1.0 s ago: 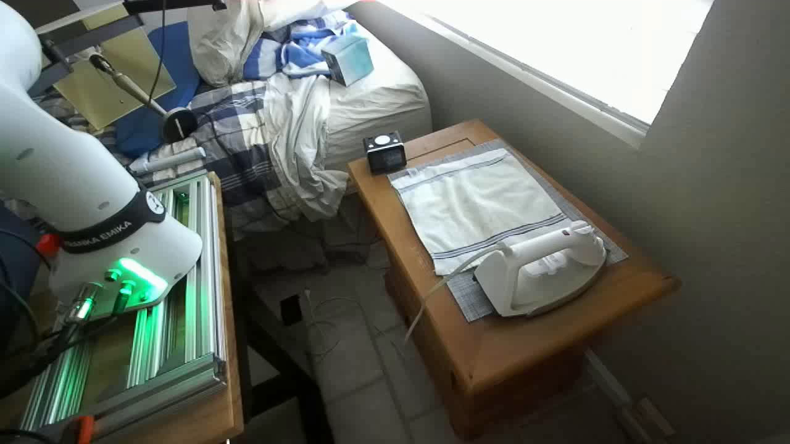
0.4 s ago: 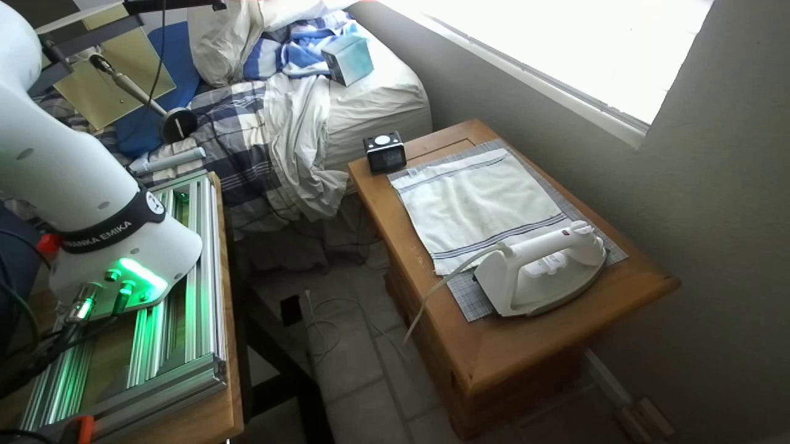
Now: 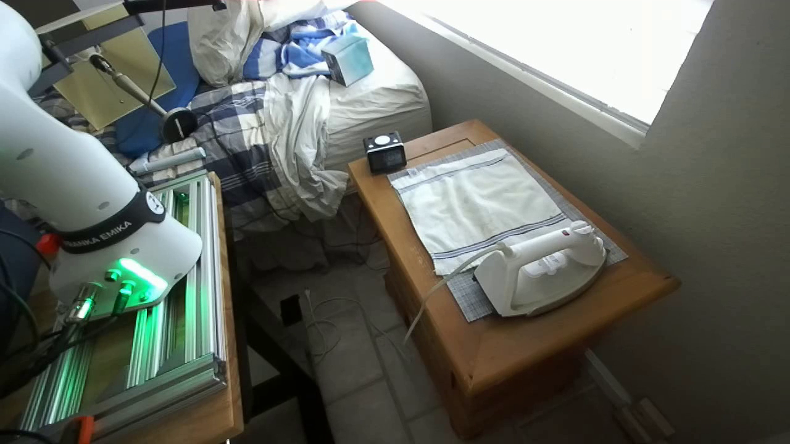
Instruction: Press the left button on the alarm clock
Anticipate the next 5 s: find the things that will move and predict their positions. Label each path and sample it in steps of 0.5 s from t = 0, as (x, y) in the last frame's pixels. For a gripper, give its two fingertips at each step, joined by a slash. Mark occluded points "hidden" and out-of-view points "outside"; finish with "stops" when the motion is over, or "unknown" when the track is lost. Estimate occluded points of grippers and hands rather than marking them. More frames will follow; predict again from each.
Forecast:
gripper: outside outside (340, 11)/outside (346, 74)/(326, 49) (350, 105)/(332, 82) (351, 102)/(333, 79) (352, 116)/(338, 97) (358, 131)/(354, 125) (367, 138)/(367, 138) (369, 144)/(369, 144) (368, 145)/(368, 145)

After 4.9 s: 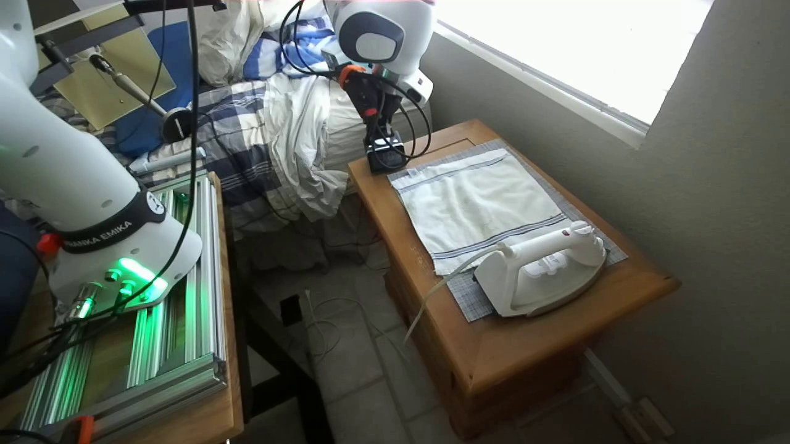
gripper: (369, 145)/(368, 145) (367, 144)/(367, 144) (369, 145)/(369, 145) (369, 146)/(369, 146) (368, 147)/(368, 147) (369, 144)/(369, 144) (372, 126)/(372, 126) (371, 124)/(371, 124) (372, 127)/(369, 123) (380, 115)/(369, 100) (374, 79)/(361, 66)

